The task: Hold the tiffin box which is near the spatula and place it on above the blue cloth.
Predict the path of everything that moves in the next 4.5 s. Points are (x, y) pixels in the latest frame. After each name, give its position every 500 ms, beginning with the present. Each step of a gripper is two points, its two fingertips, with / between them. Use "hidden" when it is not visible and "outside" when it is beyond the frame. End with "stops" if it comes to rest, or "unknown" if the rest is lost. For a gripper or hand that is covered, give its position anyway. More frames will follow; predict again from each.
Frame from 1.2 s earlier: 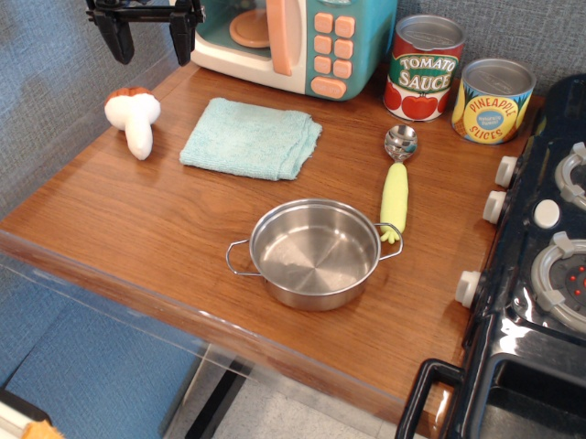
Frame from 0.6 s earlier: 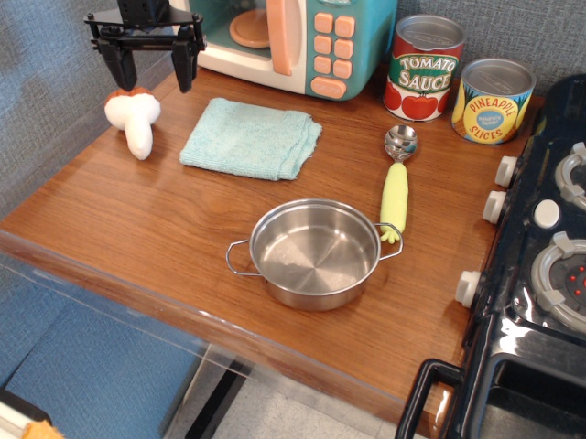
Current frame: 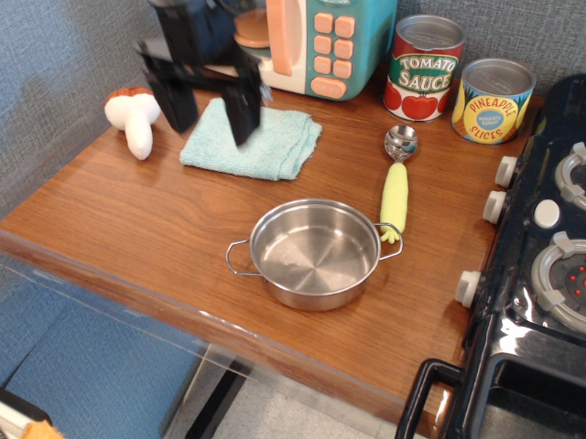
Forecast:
steel pot with two handles: (315, 253) (315, 253) (316, 242) (300, 245) (283, 248) (275, 187) (266, 116) (249, 110) (243, 114) (247, 116)
black robot gripper: (182, 132)/(242, 145) (245, 221)/(303, 259) (295, 265)/(352, 307) (302, 274)/(340, 304) (309, 284)/(329, 300) (315, 215)/(328, 224) (308, 130)/(320, 136) (287, 124)/(298, 129) (276, 126)/(296, 132) (272, 119)/(311, 127)

